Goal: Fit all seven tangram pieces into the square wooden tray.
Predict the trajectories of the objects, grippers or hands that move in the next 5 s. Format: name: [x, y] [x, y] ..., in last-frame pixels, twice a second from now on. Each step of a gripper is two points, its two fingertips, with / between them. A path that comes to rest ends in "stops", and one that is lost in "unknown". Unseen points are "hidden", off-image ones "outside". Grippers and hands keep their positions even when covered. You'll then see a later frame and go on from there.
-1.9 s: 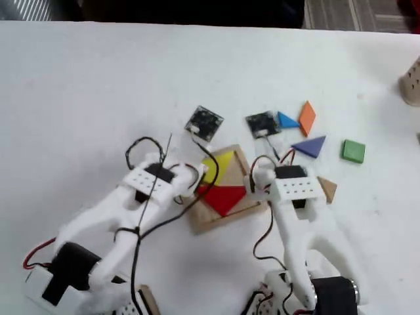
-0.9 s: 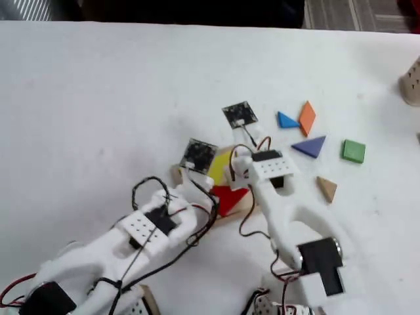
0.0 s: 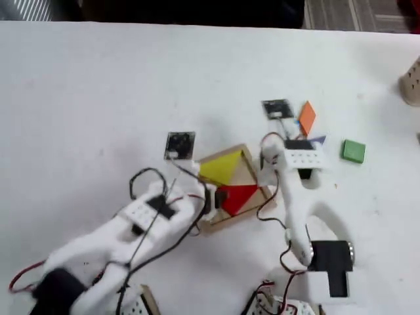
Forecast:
large red triangle: [231, 196] [233, 197] [235, 199] stops
left gripper: [194, 194]/[227, 196] [198, 182]/[230, 183] [204, 183]/[236, 186] [203, 185]/[250, 183] [204, 185]/[236, 185] [208, 187]/[239, 188] [196, 185]/[243, 185] [149, 167]/[205, 155] [140, 157]/[195, 145] stops
right gripper: [271, 178]/[261, 173] [279, 175]/[268, 169] [272, 175]/[261, 170] [271, 175]/[260, 171] [271, 176]/[260, 172] [270, 177]/[260, 173] [266, 182]/[256, 178] [246, 199]/[236, 197] [233, 210]/[223, 208] [228, 212]/[218, 210] [224, 211]/[215, 209]

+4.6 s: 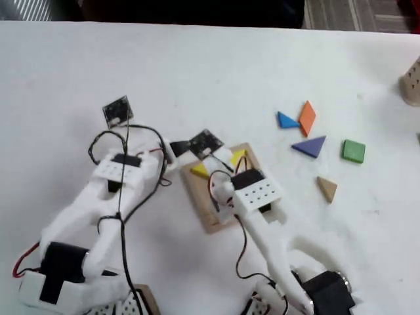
large red triangle: [238, 199] [236, 199] [231, 199] [226, 200] [224, 200] [233, 198] [227, 196] [220, 194] [214, 192] stops
right gripper: [227, 212]/[217, 211] [224, 211]/[214, 208] [222, 216]/[212, 215] [220, 221]/[211, 222] [221, 223]/[212, 224] [238, 213]/[228, 210] [232, 212]/[222, 209] [226, 211]/[216, 208] [220, 211]/[211, 207] [231, 204]/[221, 200] [241, 197]/[231, 192]

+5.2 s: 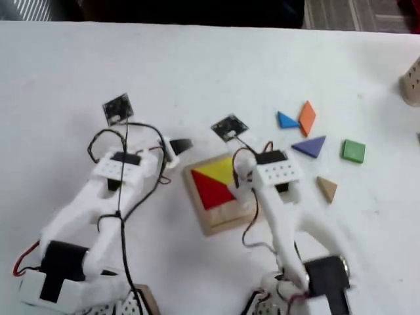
large red triangle: [211, 192] [211, 192] [228, 198] [234, 199] [233, 198] [231, 197] [231, 197] [230, 198] [230, 198] hidden hidden
right gripper: [245, 194]/[235, 189] [220, 206]/[211, 206] [240, 207]/[232, 205] [245, 211]/[236, 210] [240, 211]/[231, 209] [234, 211]/[225, 208] [231, 212]/[221, 208] [230, 215]/[219, 209] [227, 214]/[216, 209] [222, 213]/[212, 209] [219, 216]/[209, 212]

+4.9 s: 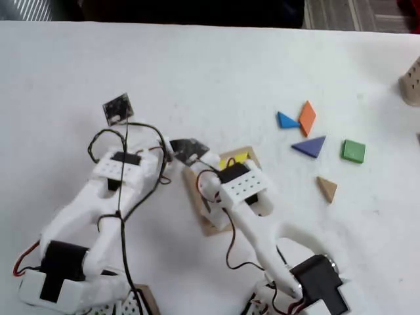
left gripper: [140, 153]/[192, 142] [140, 153]/[192, 142] [140, 153]/[192, 142] [138, 152]/[190, 141] [135, 152]/[186, 140] [109, 147]/[157, 125] [93, 144]/[139, 117] stops
right gripper: [219, 216]/[209, 212] [220, 218]/[211, 215] [217, 220]/[207, 217] [215, 218]/[205, 214] [213, 214]/[202, 209] [213, 212]/[203, 207] [217, 213]/[207, 207] [226, 213]/[216, 207] [229, 213]/[220, 208] [227, 217]/[217, 214] [228, 218]/[219, 216]

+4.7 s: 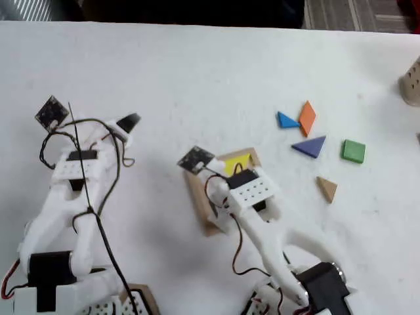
large red triangle: hidden hidden [236, 198] [235, 198] hidden hidden hidden hidden hidden hidden [230, 206]
right gripper: [224, 220]/[215, 217] [231, 217]/[221, 215] [234, 215]/[225, 213] [231, 216]/[221, 212] [224, 217]/[214, 213] [222, 217]/[212, 212] [219, 219]/[209, 216] [220, 218]/[210, 214] [219, 215]/[209, 210] [218, 212]/[207, 205] [216, 208]/[205, 200]

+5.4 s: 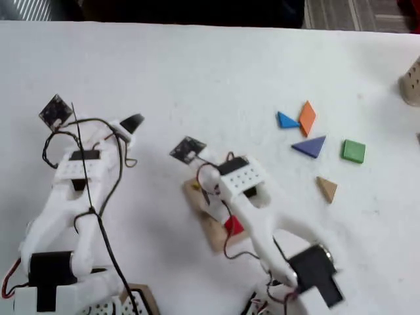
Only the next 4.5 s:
square wooden tray: [233, 203] [236, 210] [236, 210] [236, 210] [236, 210] [236, 210] [236, 210] [236, 210] [237, 209] [246, 194]
large yellow triangle: [224, 183] [228, 190] [228, 190] [228, 190] [228, 190] [228, 190] [228, 190] [228, 190] [228, 189] [245, 173]
large red triangle: [231, 219] [230, 231] [231, 231] [231, 230] [231, 230] [230, 230] [230, 230] [230, 230] [231, 229] [232, 209]
left gripper: [96, 143]/[143, 117] [102, 142]/[150, 119] [144, 163]/[190, 154] [164, 171]/[190, 172] [189, 181]/[207, 184] [188, 179]/[208, 181] [161, 165]/[188, 165] [154, 173]/[182, 170] [125, 164]/[156, 155] [125, 164]/[156, 155]
right gripper: [217, 211]/[207, 205] [230, 228]/[222, 225] [236, 224]/[227, 220] [252, 212]/[243, 207] [265, 220]/[256, 211] [262, 221]/[253, 213] [273, 210]/[264, 200] [268, 211]/[259, 203] [265, 188]/[256, 177] [282, 185]/[274, 173]

